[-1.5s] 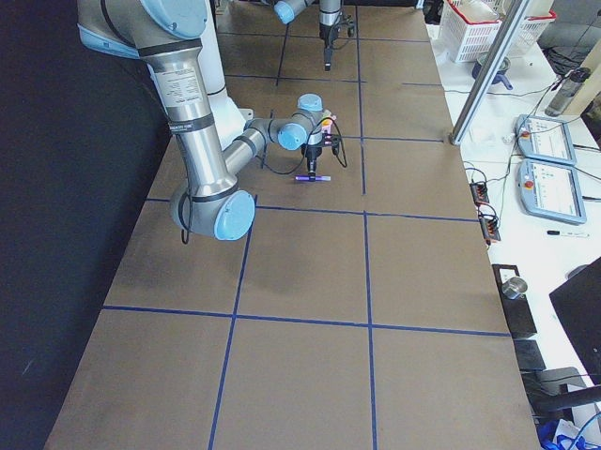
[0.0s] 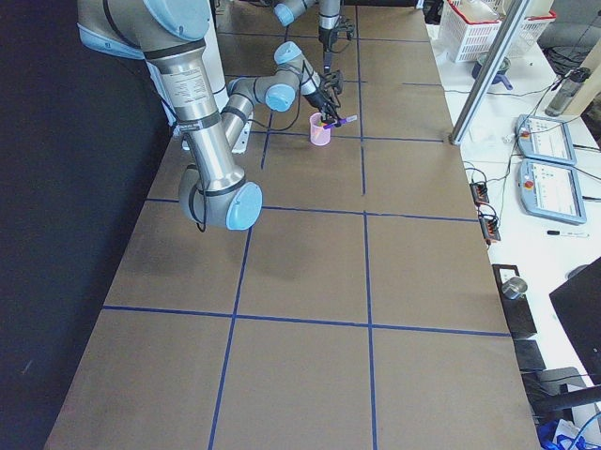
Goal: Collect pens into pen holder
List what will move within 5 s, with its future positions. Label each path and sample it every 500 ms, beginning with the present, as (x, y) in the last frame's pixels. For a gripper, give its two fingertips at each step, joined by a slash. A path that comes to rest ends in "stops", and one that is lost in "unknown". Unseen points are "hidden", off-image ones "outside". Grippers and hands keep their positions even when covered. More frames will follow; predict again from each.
purple pen: (340, 122) (337, 116) (333, 113) (329, 114) (326, 117) (324, 121) (322, 125) stops
robot's left gripper: (324, 66)/(324, 77) (324, 66)/(324, 77) (324, 66)/(324, 77) (324, 66)/(324, 77) (324, 65)/(324, 77) (324, 65)/(324, 77) (324, 65)/(324, 76) (330, 60)/(328, 71) (344, 41)/(339, 52) (353, 10)/(346, 21) outside
robot's right gripper: (339, 122)/(339, 125) (338, 115)/(337, 118) (335, 113)/(334, 116) (330, 115)/(329, 118) (328, 111)/(326, 117) (325, 102)/(322, 118) (330, 100)/(327, 117) (332, 110)/(329, 127) (345, 127)/(346, 145) (351, 174)/(359, 195) (332, 240)/(344, 267)

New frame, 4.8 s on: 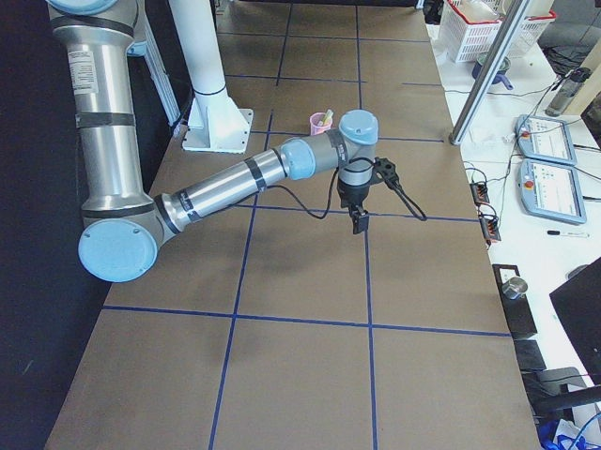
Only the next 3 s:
robot's left gripper: outside/(348, 7) outside outside outside outside outside outside
robot's right gripper: (345, 207)/(356, 231) (314, 276)/(325, 307) (296, 313)/(304, 347) (292, 322)/(299, 357) stops

